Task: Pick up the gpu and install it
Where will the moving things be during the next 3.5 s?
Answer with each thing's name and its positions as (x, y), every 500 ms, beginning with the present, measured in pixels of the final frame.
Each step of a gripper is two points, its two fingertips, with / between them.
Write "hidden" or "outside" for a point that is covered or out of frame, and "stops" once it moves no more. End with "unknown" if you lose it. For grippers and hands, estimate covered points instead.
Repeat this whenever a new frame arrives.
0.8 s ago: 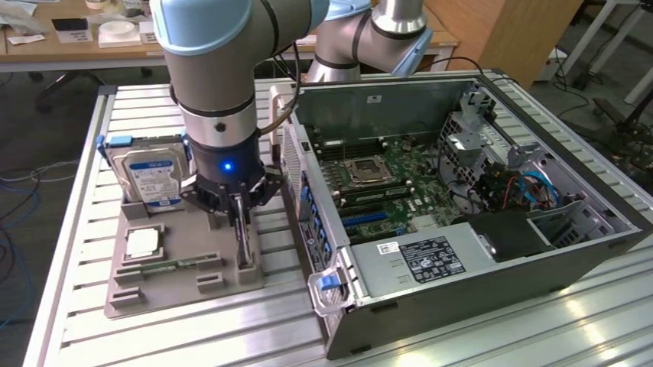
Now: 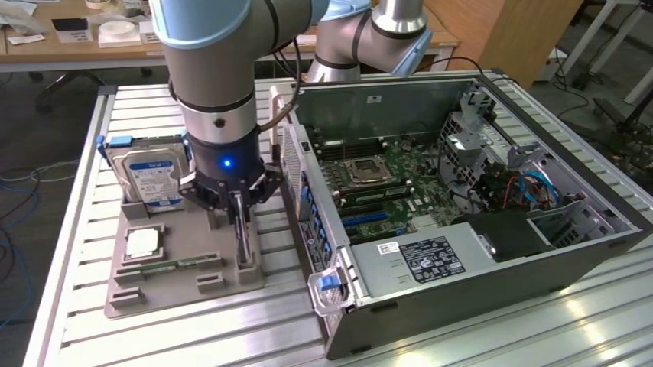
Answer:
graphics card: (242, 222) (241, 219) (241, 216) (240, 213) (239, 209) (239, 206) (238, 203) (238, 201)
gripper: (246, 217)/(234, 219) (245, 214)/(233, 216) (245, 210)/(233, 212) (245, 210)/(233, 211) (245, 209)/(233, 211) (244, 206)/(232, 208) (244, 201)/(231, 203) (244, 198)/(231, 199)

